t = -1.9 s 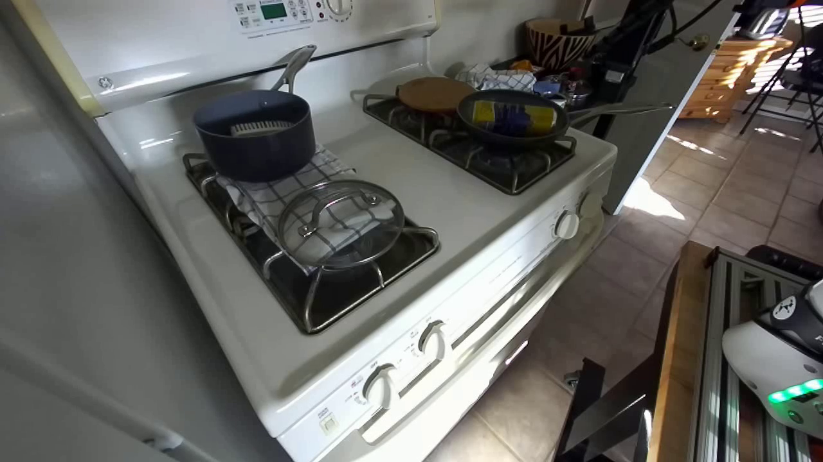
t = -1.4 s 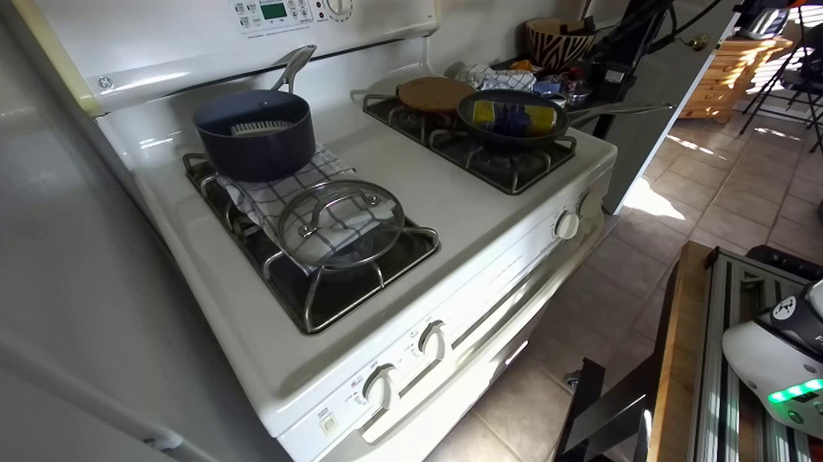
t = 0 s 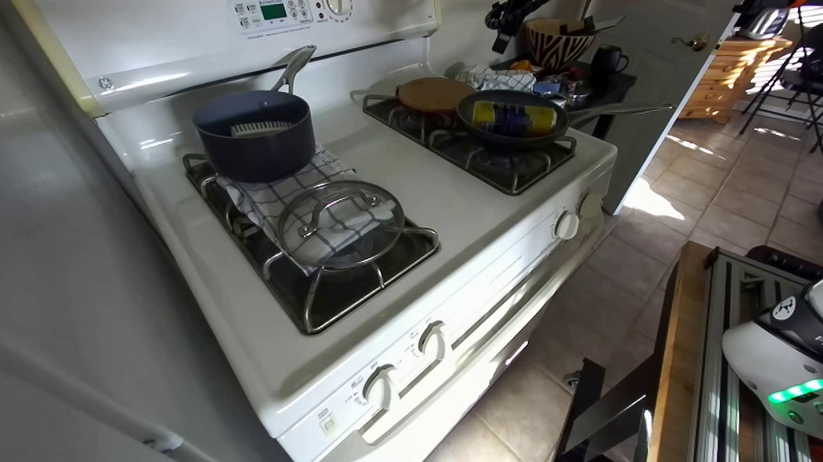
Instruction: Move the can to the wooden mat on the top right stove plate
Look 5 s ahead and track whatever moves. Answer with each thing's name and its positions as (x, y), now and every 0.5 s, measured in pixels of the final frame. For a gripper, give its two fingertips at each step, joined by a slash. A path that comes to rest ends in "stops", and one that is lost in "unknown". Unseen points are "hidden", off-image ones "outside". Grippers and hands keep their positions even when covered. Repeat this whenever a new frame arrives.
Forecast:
yellow and blue can: (514, 118) (514, 118) (514, 118) (514, 118) (514, 118) (514, 118) (514, 118) (514, 118) (512, 113) (504, 95) (497, 64)
gripper: (504, 24)/(498, 51) (502, 49)/(500, 76) (494, 77)/(492, 100) (485, 86)/(480, 111) (476, 98)/(470, 123) (476, 100)/(471, 123) (478, 106)/(477, 125) (476, 113)/(476, 130) (477, 110)/(477, 125) (473, 70)/(470, 83) (476, 36)/(471, 49)

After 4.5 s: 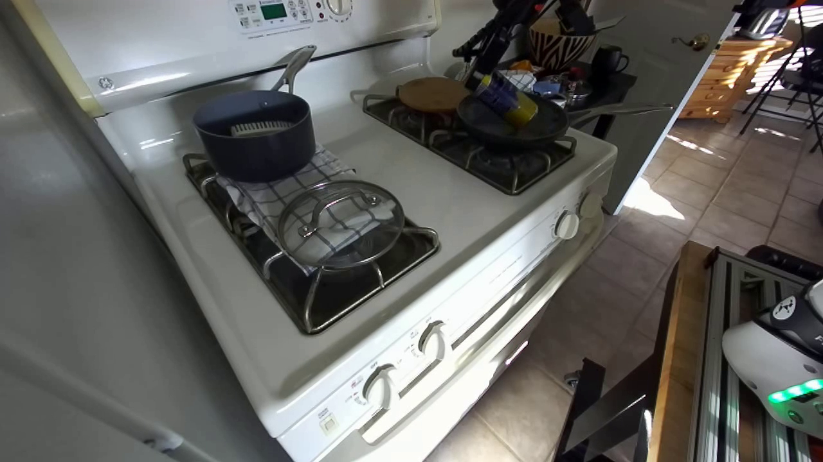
yellow and blue can: (504, 98) (498, 65) (484, 45) (462, 43) (444, 49) (440, 46) (456, 26) (438, 1) (426, 7) (430, 17) (439, 29)
gripper: (472, 73)/(470, 86) (476, 39)/(472, 52) (465, 14)/(455, 24) (448, 10)/(434, 20) (434, 17)/(417, 27) (430, 17)/(412, 26) outside outside outside outside outside

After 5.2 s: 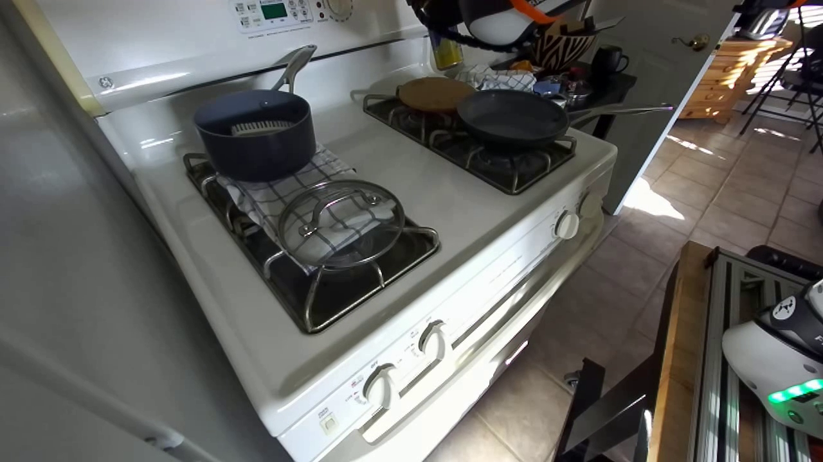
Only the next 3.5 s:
yellow and blue can: (442, 33) (445, 36) (438, 37) (424, 42) (420, 40) (426, 50) hidden hidden
gripper: outside/(421, 2) outside/(421, 5) outside/(421, 4) (435, 7)/(408, 12) (432, 2)/(406, 6) (439, 17)/(413, 22) stops

